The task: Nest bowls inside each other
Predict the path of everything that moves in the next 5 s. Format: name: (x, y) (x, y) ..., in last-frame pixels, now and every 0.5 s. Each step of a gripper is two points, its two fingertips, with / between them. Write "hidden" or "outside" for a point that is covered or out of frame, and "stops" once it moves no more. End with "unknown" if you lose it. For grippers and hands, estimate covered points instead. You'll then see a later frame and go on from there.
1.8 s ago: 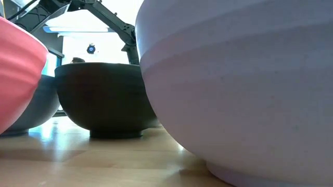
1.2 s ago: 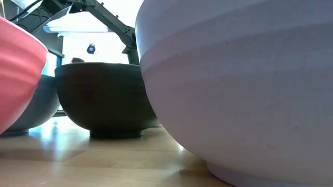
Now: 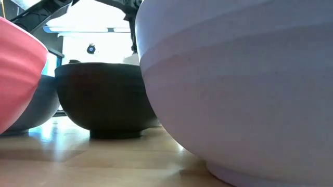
white bowl: (152, 73) (158, 50) (157, 46) (157, 62) (151, 77) (159, 86) hidden hidden hidden hidden hidden
black robot gripper: (145, 61)/(148, 61) (151, 41)/(154, 41) (156, 34)/(159, 34) (162, 50)/(165, 50) (167, 65)/(170, 65) (169, 72)/(172, 72) (167, 73)/(176, 73) (165, 70)/(177, 70) (144, 40)/(157, 38) outside outside

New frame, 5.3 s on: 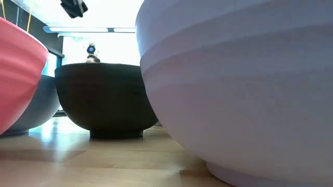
black robot gripper: (72, 18)/(82, 17) (62, 20)/(74, 14) (60, 20)/(72, 11) (62, 18)/(74, 8) (62, 18)/(74, 8) (62, 18)/(74, 8) (62, 18)/(74, 8) (62, 18)/(74, 8) (61, 23)/(74, 13) (60, 27)/(73, 18) (60, 27)/(73, 18)

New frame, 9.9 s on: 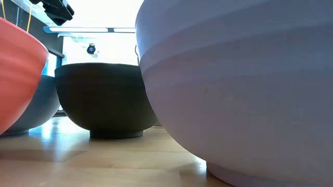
gray bowl: (20, 103) (20, 103) (20, 103) (20, 103) (20, 103) (20, 103) (20, 103) (20, 103) (17, 102) (40, 72) (85, 27)
black robot gripper: (59, 26)/(71, 20) (59, 26)/(71, 20) (59, 26)/(71, 20) (59, 26)/(71, 20) (47, 41)/(60, 39) (37, 56)/(51, 56) (34, 70)/(48, 68) (32, 82)/(44, 79) (34, 86)/(41, 84) (44, 54)/(50, 53) (77, 10)/(82, 9)

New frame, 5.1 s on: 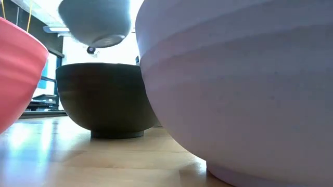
gray bowl: (95, 18) hidden hidden hidden (165, 53) (165, 55) (164, 60) (163, 64) hidden hidden hidden
black robot gripper: (84, 1)/(89, 0) (116, 14)/(121, 13) (149, 26)/(152, 26) (155, 34)/(159, 34) (156, 42)/(160, 42) (156, 47)/(160, 47) (156, 52)/(160, 52) (157, 58)/(163, 58) (156, 58)/(167, 58) (151, 52)/(163, 50) (139, 47)/(152, 40)

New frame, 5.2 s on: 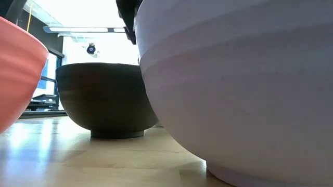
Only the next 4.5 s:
black bowl: (112, 99) (112, 99) (112, 99) (112, 99) (112, 99) (111, 98) (92, 90) (93, 73) (104, 42) (130, 7)
coral pink bowl: (10, 75) (10, 75) (10, 75) (10, 75) (10, 75) (10, 75) (7, 74) (2, 72) stops
black robot gripper: (134, 45)/(147, 35) (116, 53)/(122, 42) (110, 66)/(96, 56) (99, 75)/(86, 67) (89, 79)/(85, 74) (87, 78)/(85, 75) (87, 73)/(85, 71) (91, 54)/(90, 52) (100, 19)/(99, 17) outside

